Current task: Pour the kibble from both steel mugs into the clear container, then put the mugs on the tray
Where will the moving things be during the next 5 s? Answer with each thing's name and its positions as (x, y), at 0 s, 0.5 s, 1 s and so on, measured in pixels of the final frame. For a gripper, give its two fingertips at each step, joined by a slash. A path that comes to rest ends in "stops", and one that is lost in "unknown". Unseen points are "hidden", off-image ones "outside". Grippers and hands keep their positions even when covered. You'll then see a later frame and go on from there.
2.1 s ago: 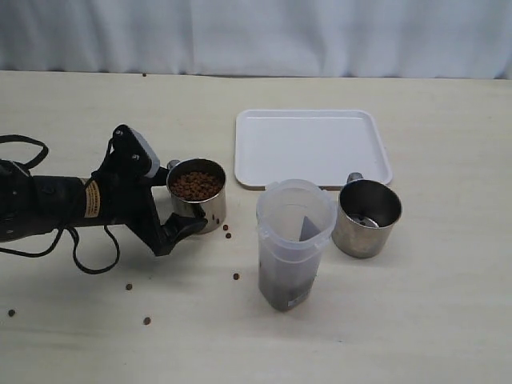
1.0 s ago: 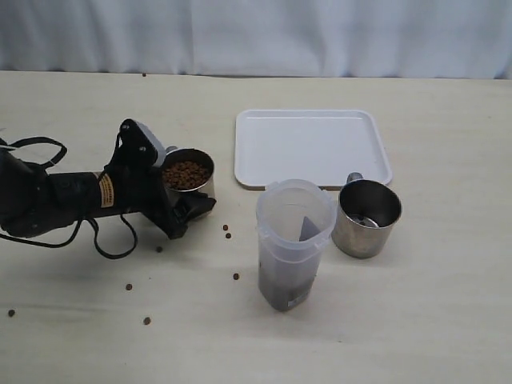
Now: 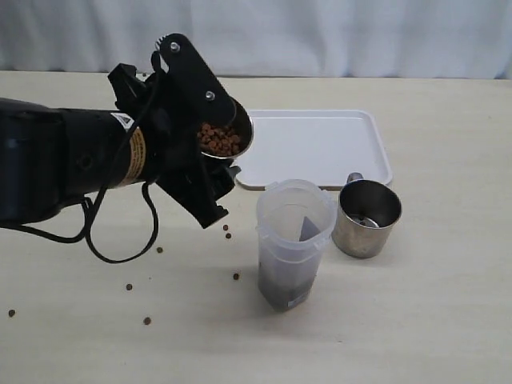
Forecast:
steel mug: (218, 144) (228, 152) (238, 146) (248, 141) (258, 141) (264, 139) (269, 138) (269, 138) (273, 138) (276, 133) (278, 131)
robot's left gripper: (201, 119)/(231, 165) (214, 121)/(240, 172) (227, 102)/(249, 159) (257, 107)/(262, 166) (265, 109)/(262, 167) (270, 110)/(258, 167) (278, 104)/(262, 160) (281, 105)/(260, 158) (289, 111)/(263, 162) (295, 106)/(266, 155) (299, 102)/(268, 150)

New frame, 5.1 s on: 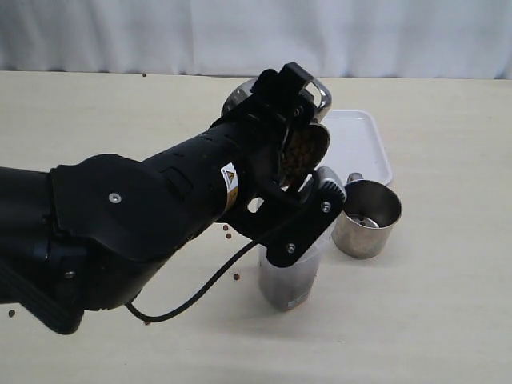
steel mug: (278, 130) (280, 130) (282, 129) (284, 128) (282, 123) (284, 121) (286, 119) (284, 125) (289, 129) (281, 140) (295, 155)
robot's left gripper: (300, 102)/(267, 149) (302, 103)/(266, 148) (302, 104)/(265, 147) (312, 105)/(272, 145) (311, 105)/(268, 141) (315, 103)/(269, 139) (320, 102)/(270, 135) (320, 108)/(267, 138) (333, 116)/(277, 145) (317, 126)/(261, 150) (337, 142)/(276, 163)

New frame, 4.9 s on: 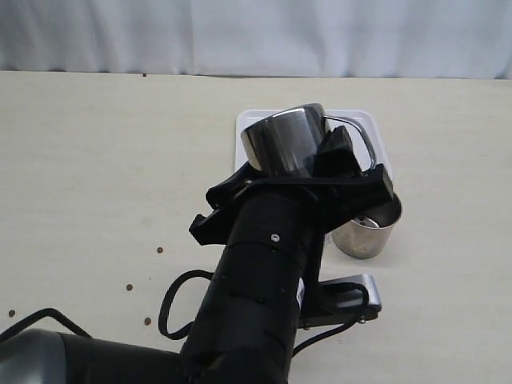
steel mug: (294, 154) (299, 159) (289, 130) (286, 136) (282, 140) (283, 137) (279, 130) (266, 117) (274, 94) (254, 41) (249, 66)
robot's left gripper: (334, 140)/(274, 161) (339, 144)/(279, 165) (331, 117)/(271, 144) (326, 122)/(267, 149) (320, 127)/(261, 152) (313, 134)/(253, 155) (311, 115)/(253, 145) (289, 115)/(240, 155) (292, 67)/(286, 147) outside/(277, 38) (241, 58)/(267, 79)

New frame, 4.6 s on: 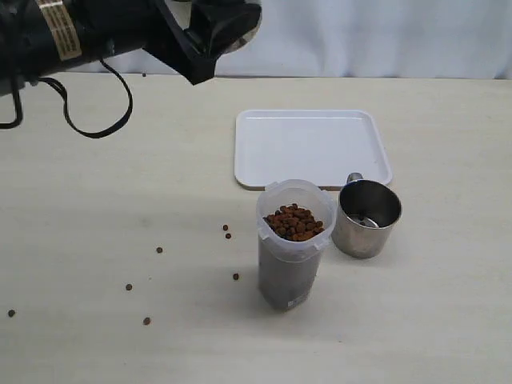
steel mug: (226, 19) (258, 83) (267, 124) (271, 136) (277, 140) stops
robot's left gripper: outside/(255, 10) (251, 78)/(275, 98) (270, 122)/(293, 142) (270, 122)/(296, 144) (277, 109)/(303, 132) (282, 104)/(307, 129) (286, 75)/(312, 102) (234, 31)/(234, 31) (13, 26)/(13, 26) outside outside

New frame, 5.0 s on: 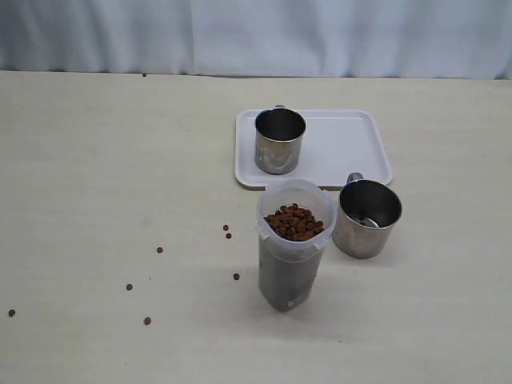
robot's right gripper: outside outside outside outside outside outside outside outside outside (372, 235)/(417, 218) (352, 218)/(392, 201)

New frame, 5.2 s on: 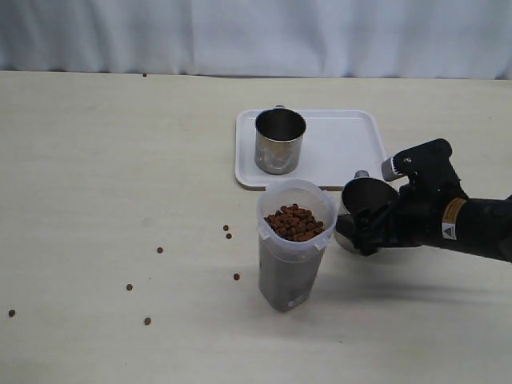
steel mug: (367, 215) (370, 211) (369, 169) (352, 134) (351, 140) (360, 142) stops
robot's right gripper: (343, 220)/(382, 203) (347, 217)/(383, 206) (351, 166)/(388, 154) (328, 133)/(360, 120) (327, 141)/(362, 128) (360, 116)/(405, 105) (440, 145)/(446, 145) (489, 218)/(494, 217) outside outside outside

